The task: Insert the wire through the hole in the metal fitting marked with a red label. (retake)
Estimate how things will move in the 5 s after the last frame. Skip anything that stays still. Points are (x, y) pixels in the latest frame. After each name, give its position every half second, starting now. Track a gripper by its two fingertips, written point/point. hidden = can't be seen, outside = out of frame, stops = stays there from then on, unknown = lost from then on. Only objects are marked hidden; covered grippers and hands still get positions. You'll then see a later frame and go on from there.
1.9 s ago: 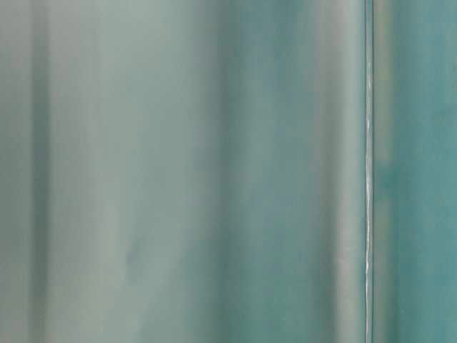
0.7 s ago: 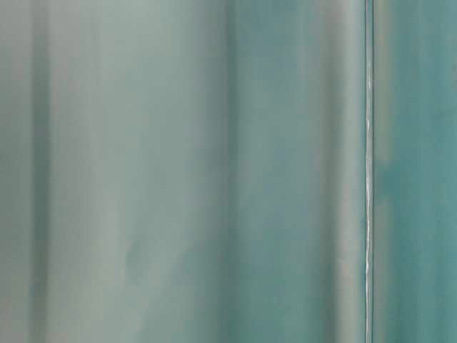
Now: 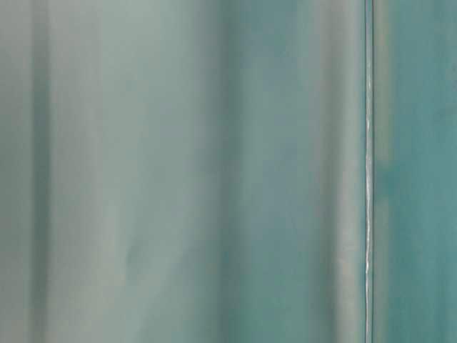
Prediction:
thin white wire: hidden hidden hidden hidden hidden hidden hidden hidden hidden (445, 89) (397, 81)
right gripper: outside (379, 10)/(404, 2) (420, 29)/(444, 8) outside outside outside outside outside outside (437, 88)/(447, 78) (389, 81)/(399, 73)
left gripper: outside outside (399, 340)/(417, 342) (405, 336)/(423, 342) (411, 332)/(428, 342) (411, 332)/(428, 342) (411, 332)/(428, 342) (411, 332)/(428, 342) (410, 332)/(428, 342) (387, 329)/(405, 342) (352, 320)/(370, 342)

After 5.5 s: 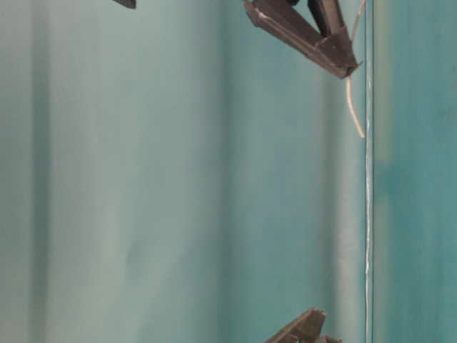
thin white wire: (353, 73) (356, 71) (373, 68) (411, 74) hidden hidden hidden hidden hidden hidden hidden
right gripper: (345, 76)/(354, 68) (349, 70)/(359, 62) (367, 58)/(377, 50) (405, 56)/(417, 48) outside outside outside outside outside outside outside
left gripper: (320, 312)/(338, 341) (323, 308)/(339, 338) (352, 301)/(366, 341) (399, 300)/(405, 342) (447, 322)/(453, 342) outside outside outside outside outside outside

